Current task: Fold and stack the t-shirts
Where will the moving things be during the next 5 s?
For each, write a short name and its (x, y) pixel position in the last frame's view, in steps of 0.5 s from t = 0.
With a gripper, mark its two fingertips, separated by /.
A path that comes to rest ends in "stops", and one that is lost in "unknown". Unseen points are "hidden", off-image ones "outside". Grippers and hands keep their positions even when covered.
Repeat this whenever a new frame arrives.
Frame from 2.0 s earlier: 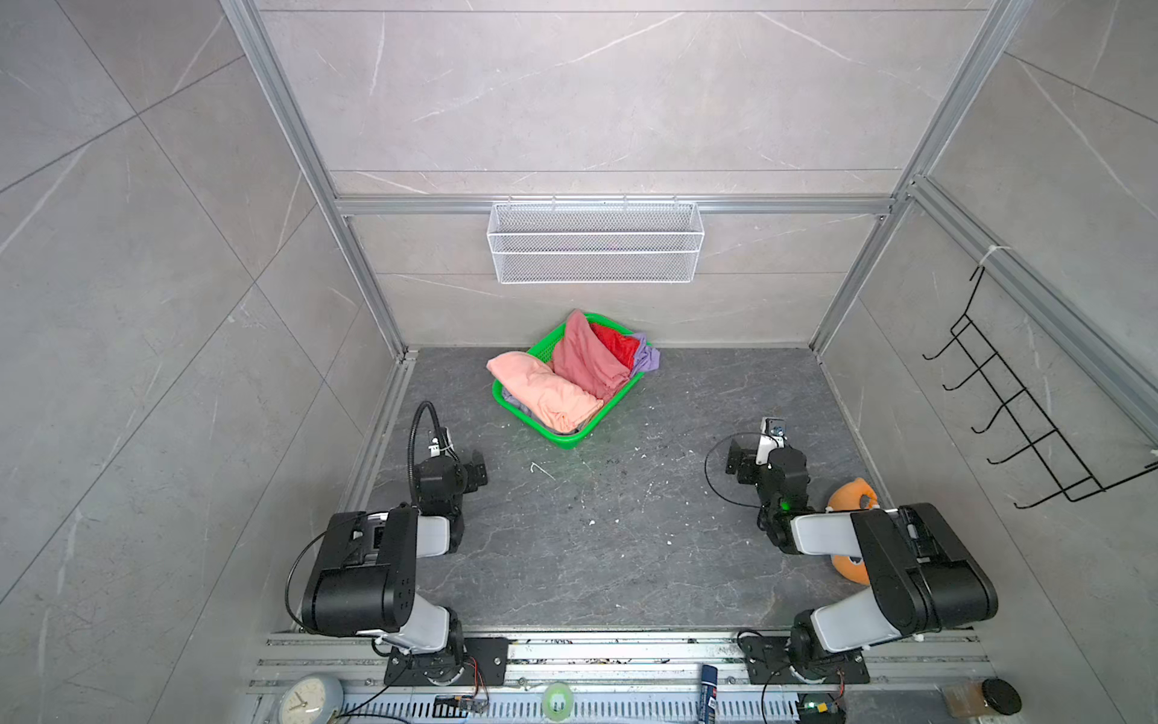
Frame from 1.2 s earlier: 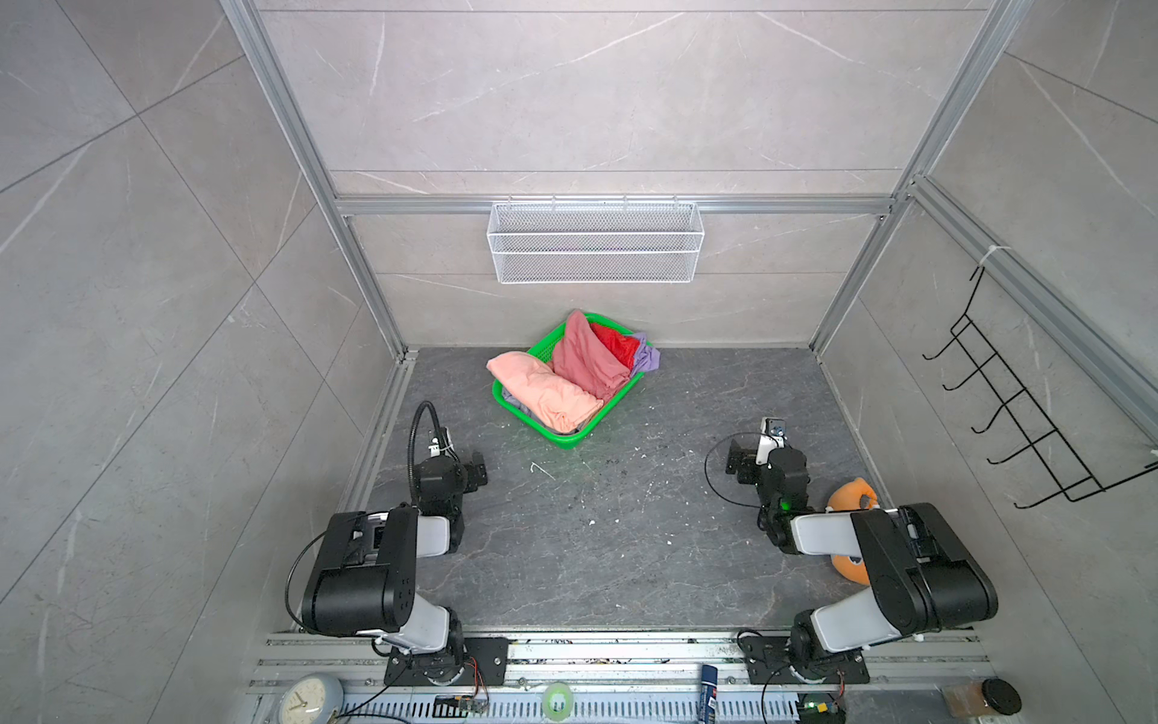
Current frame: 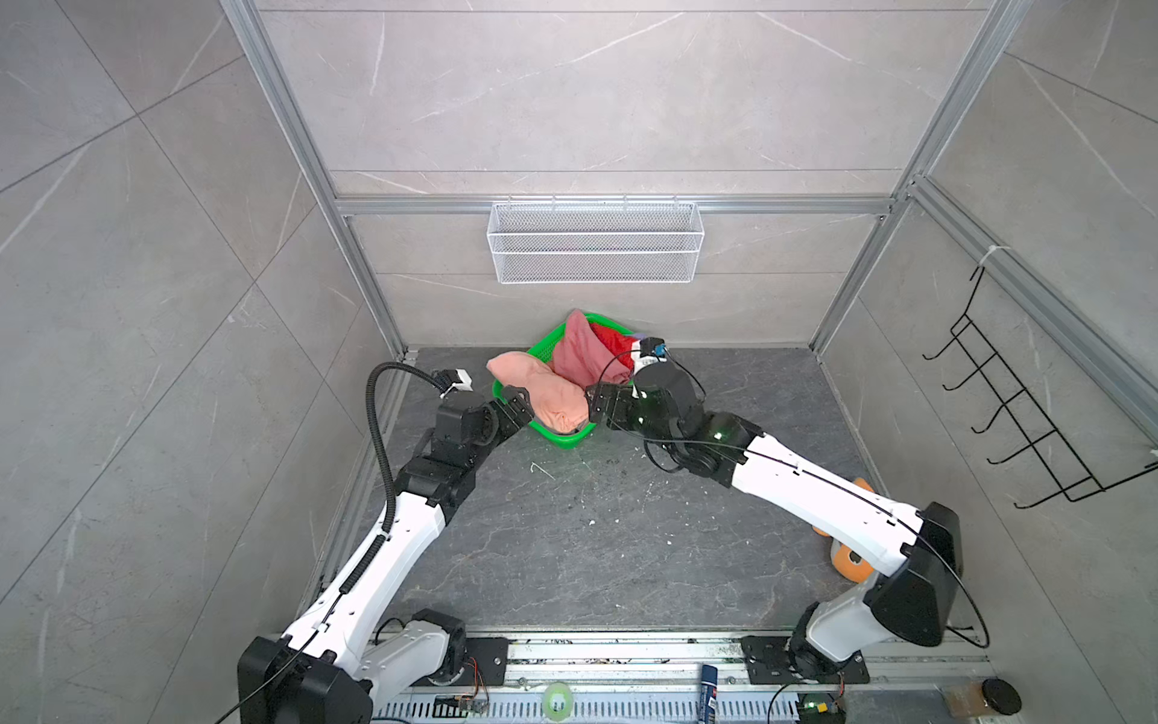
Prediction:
peach printed t-shirt: (545, 389) (545, 389) (544, 390) (544, 383) (554, 357) (656, 483) (680, 519) stops
green plastic basket: (570, 380) (570, 380) (570, 380) (570, 380) (570, 380) (570, 380) (570, 380) (570, 380) (545, 366) stops
dusty pink t-shirt: (588, 358) (588, 358) (588, 358) (588, 360) (590, 366) (590, 366) (590, 366) (590, 366) (561, 355) stops
lavender t-shirt: hidden hidden (545, 395) (545, 395) (545, 395) (545, 395) (545, 395) (545, 395) (503, 366) stops
left gripper: (519, 387)/(532, 413) (495, 379)/(508, 399) (490, 377)/(503, 395) (480, 377)/(493, 395) (466, 371)/(478, 391) (496, 377)/(506, 397) (606, 396)/(612, 418) (644, 409)/(650, 431) (574, 398)/(575, 418) (573, 420)/(577, 442) (543, 439)/(553, 462)
right gripper: (595, 389)/(590, 418) (549, 369)/(547, 395) (515, 380)/(515, 401) (529, 377)/(531, 393) (560, 324)/(562, 334) (685, 405)/(682, 415) (698, 447)/(693, 463) (706, 456)/(698, 476) (707, 469)/(702, 492) (665, 473)/(663, 504) (619, 492)/(620, 519)

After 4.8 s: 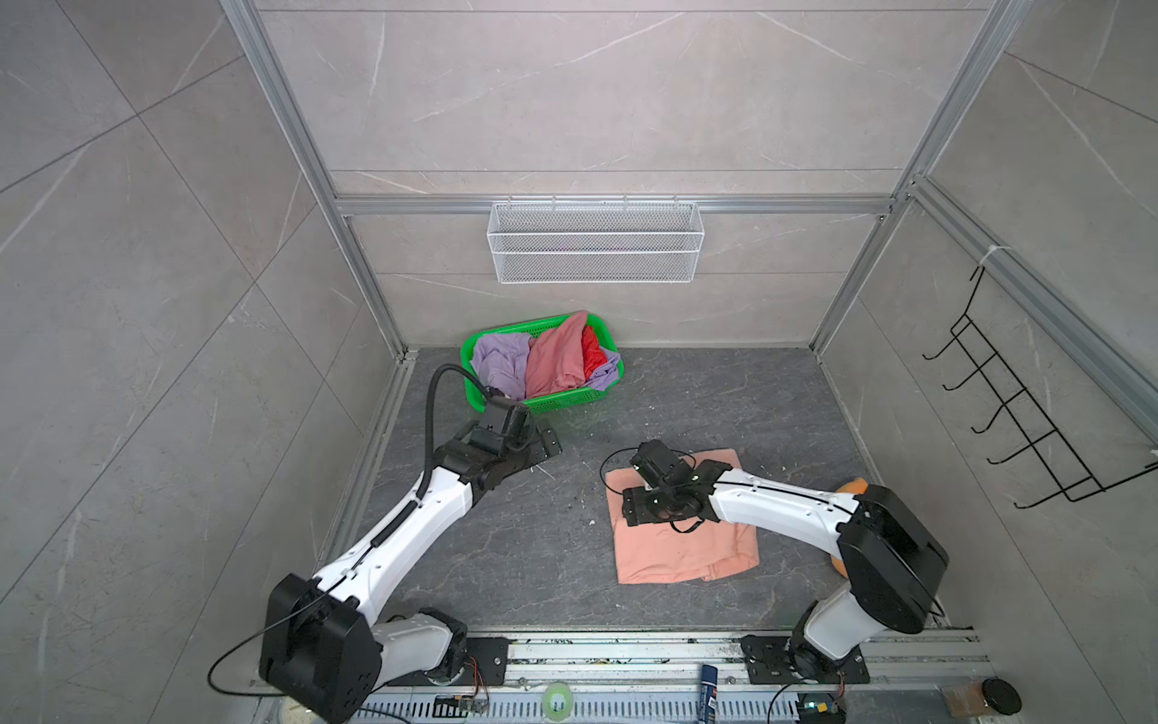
peach printed t-shirt: (680, 519) (677, 519) (582, 476) (530, 474) (552, 515) (546, 514) (543, 514) (541, 514) (544, 514) (565, 475) (601, 420)
left gripper: (552, 429)/(561, 451) (528, 454)/(540, 478) (496, 456)/(508, 482) (493, 454)/(504, 481) (507, 461)/(516, 487) (496, 465)/(505, 487) (499, 467)/(506, 488) (501, 469)/(507, 489) (510, 474)/(509, 490) (473, 444)/(474, 456) (419, 394)/(425, 403)
right gripper: (626, 492)/(626, 521) (608, 492)/(610, 516) (570, 442)/(570, 456) (581, 425)/(579, 442) (612, 462)/(610, 490) (563, 499)/(564, 525) (566, 503)/(568, 526) (568, 507)/(572, 527) (578, 496)/(580, 511) (656, 455)/(654, 466) (765, 392)/(760, 403)

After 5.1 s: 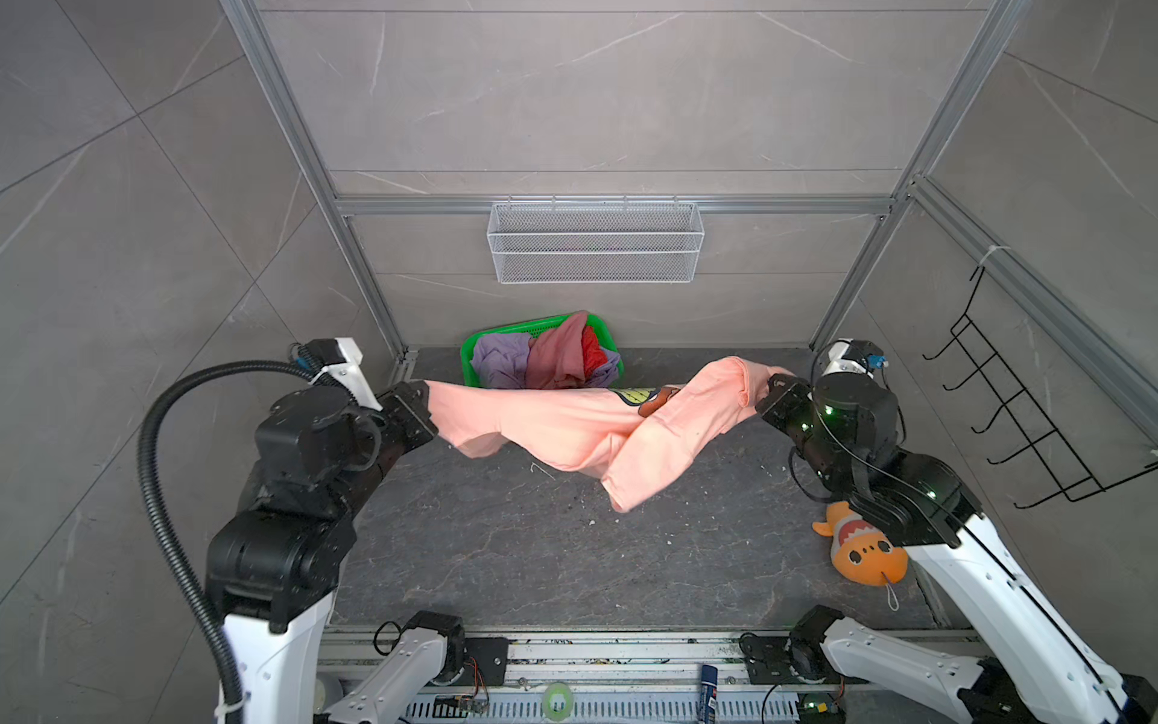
peach printed t-shirt: (612, 422) (617, 370) (629, 451) (642, 522) (646, 513) (645, 495) (644, 478) stops
green plastic basket: (543, 366) (543, 366) (543, 366) (543, 366) (543, 366) (543, 366) (543, 366) (543, 366) (543, 366) (543, 366) (499, 387)
dusty pink t-shirt: (557, 357) (557, 357) (557, 357) (557, 357) (557, 357) (557, 357) (557, 357) (557, 357) (557, 357) (557, 357) (520, 373)
lavender t-shirt: (501, 366) (501, 366) (501, 366) (501, 366) (501, 366) (501, 366) (501, 366) (501, 366) (501, 366) (503, 367) (467, 410)
red t-shirt: (593, 351) hidden (593, 351) (593, 351) (593, 351) (593, 351) (593, 351) (593, 351) (593, 351) (593, 351) (551, 357)
left gripper: (425, 387)/(431, 396) (439, 336)/(444, 345) (490, 414)/(494, 429) (538, 475)/(537, 498) (555, 472)/(549, 497) (562, 472)/(557, 496) (570, 472)/(565, 494) (584, 431)/(583, 456) (568, 381)/(569, 403) (531, 348)/(531, 366) (488, 374)/(488, 394)
right gripper: (771, 380)/(765, 391) (789, 327)/(783, 338) (781, 352)/(771, 369) (747, 433)/(734, 455) (715, 448)/(703, 470) (687, 417)/(677, 439) (660, 386)/(651, 408) (677, 395)/(667, 416) (694, 405)/(683, 427) stops

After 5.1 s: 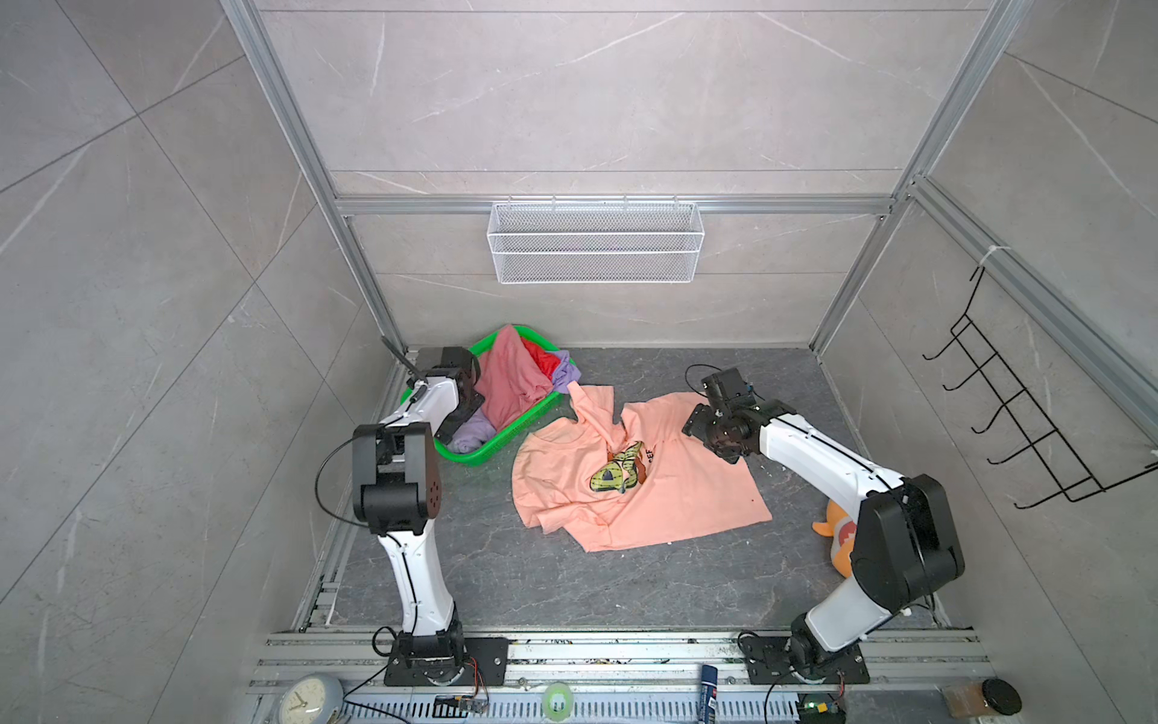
peach printed t-shirt: (639, 472) (639, 472) (639, 472) (639, 472) (639, 472) (639, 472) (639, 472) (640, 472) (643, 467) (631, 423) (612, 395)
green plastic basket: (489, 393) (467, 411) (463, 404) (412, 392) stops
dusty pink t-shirt: (510, 376) (496, 393) (483, 380) (426, 370) (422, 369) (425, 369) (425, 369) (425, 369) (425, 369) (425, 369) hidden
lavender t-shirt: (458, 420) (438, 436) (434, 425) (392, 413) (388, 413) (391, 414) (391, 414) (391, 414) (391, 414) (391, 414) hidden
red t-shirt: (541, 358) hidden (510, 358) (451, 342) (444, 337) (447, 337) (447, 337) (447, 337) (447, 337) (447, 337) hidden
left gripper: (480, 382)/(480, 402) (550, 360)/(548, 380) (586, 391)/(590, 411) (518, 365)/(525, 382) (533, 416)/(541, 437) (555, 470)/(563, 491) (560, 497)/(566, 513) (554, 500)/(555, 512) (545, 486)/(545, 494) (503, 385)/(508, 392) (442, 269)/(450, 276)
right gripper: (695, 409)/(684, 431) (700, 414)/(689, 438) (711, 427)/(700, 451) (716, 438)/(703, 460) (735, 441)/(721, 463) (746, 457)/(733, 479) (749, 476)/(739, 496) (750, 485)/(744, 499) (750, 482)/(747, 491) (800, 370)/(796, 377) (863, 268)/(856, 275)

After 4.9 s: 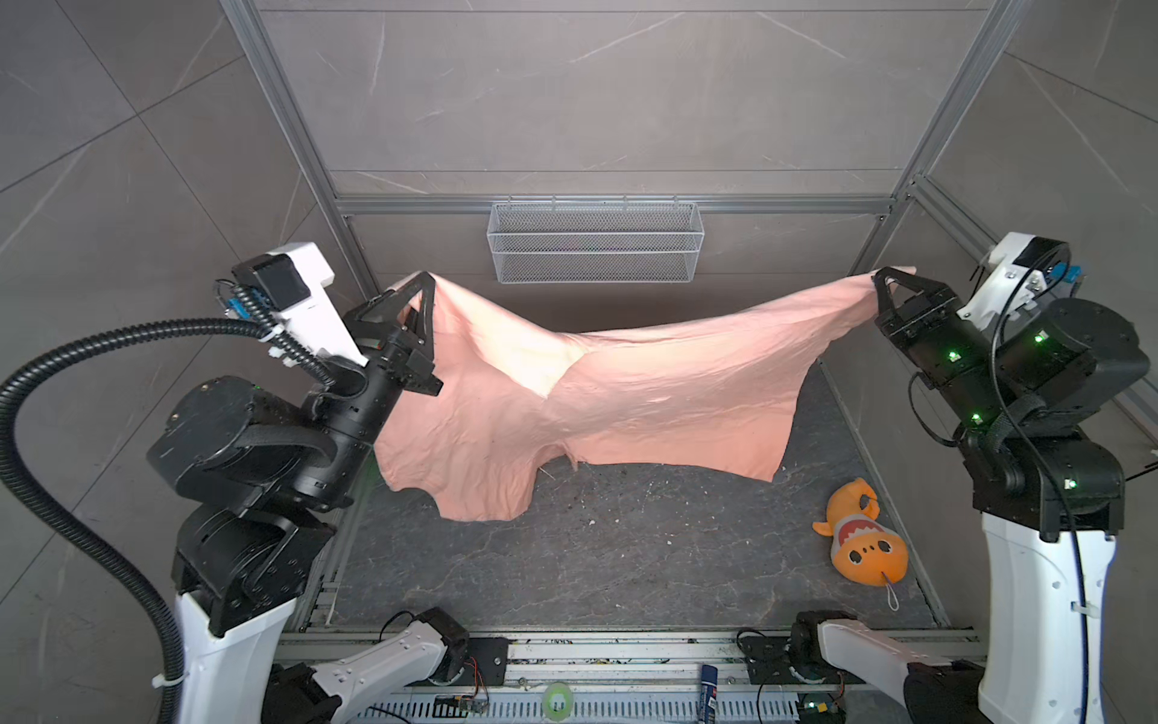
peach printed t-shirt: (606, 393) (637, 402) (635, 392) (622, 411) (615, 427) (612, 429) (613, 434) (627, 469) (626, 485) stops
left gripper: (423, 273)/(432, 281) (518, 252)/(521, 259) (522, 361)/(526, 370) (531, 458)/(540, 479) (548, 407)/(558, 430) (546, 394)/(555, 415) (541, 401)/(551, 421) (554, 453)/(566, 475) (556, 399)/(569, 422) (551, 363)/(562, 384) (548, 379)/(557, 399)
right gripper: (883, 270)/(876, 277) (782, 259)/(778, 266) (790, 363)/(786, 371) (784, 449)/(775, 468) (756, 417)/(745, 434) (710, 409)/(697, 425) (697, 414)/(684, 430) (723, 450)/(711, 470) (727, 399)/(713, 418) (710, 374)/(697, 392) (710, 395)/(699, 413)

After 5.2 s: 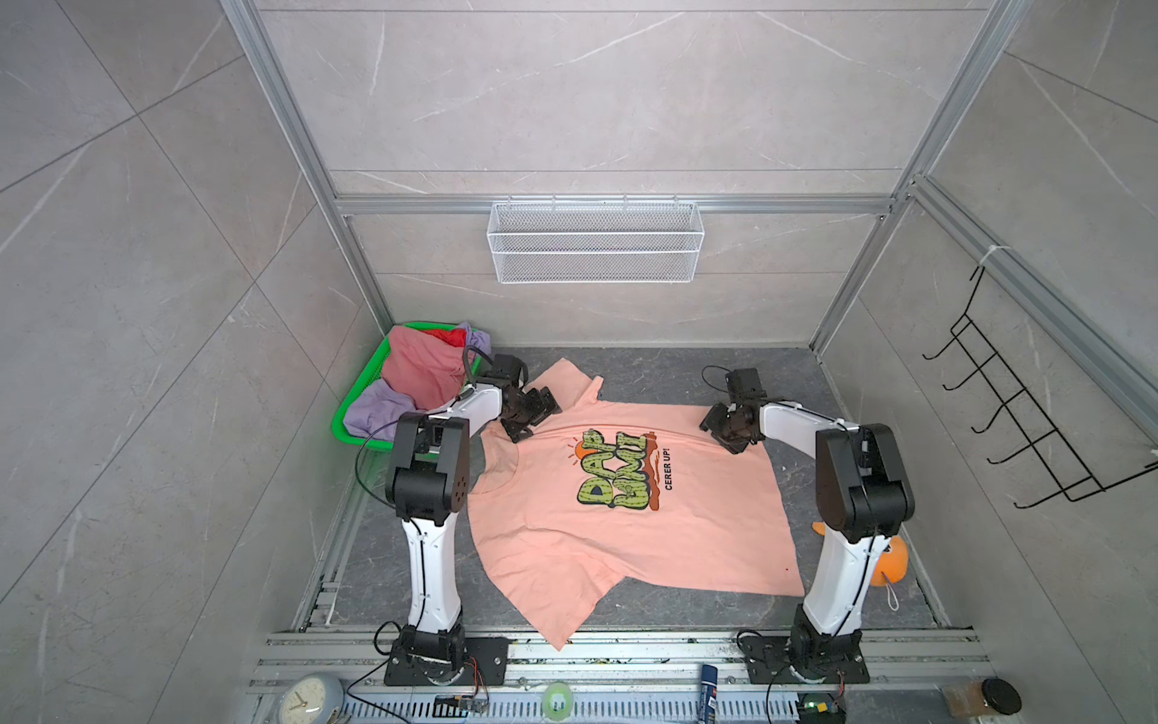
peach printed t-shirt: (624, 496) (622, 509) (622, 509) (622, 509) (622, 509) (622, 508) (624, 500) (628, 470) (630, 471) (630, 481) (631, 491)
left gripper: (546, 389)/(555, 409) (543, 391)/(552, 413) (550, 351)/(557, 371) (552, 357)/(559, 376) (559, 364)/(562, 380) (562, 371)/(564, 382) (555, 365)/(557, 372) (538, 338)/(540, 344) (540, 356)/(539, 364) (559, 380)/(550, 398) (574, 398)/(559, 425)
right gripper: (713, 407)/(702, 425) (727, 404)/(717, 424) (733, 379)/(722, 399) (740, 386)/(731, 404) (739, 381)/(730, 399) (738, 379)/(730, 395) (738, 377)/(736, 385) (751, 337)/(747, 342) (754, 349)/(750, 358) (770, 366)/(762, 383) (782, 378)/(771, 398)

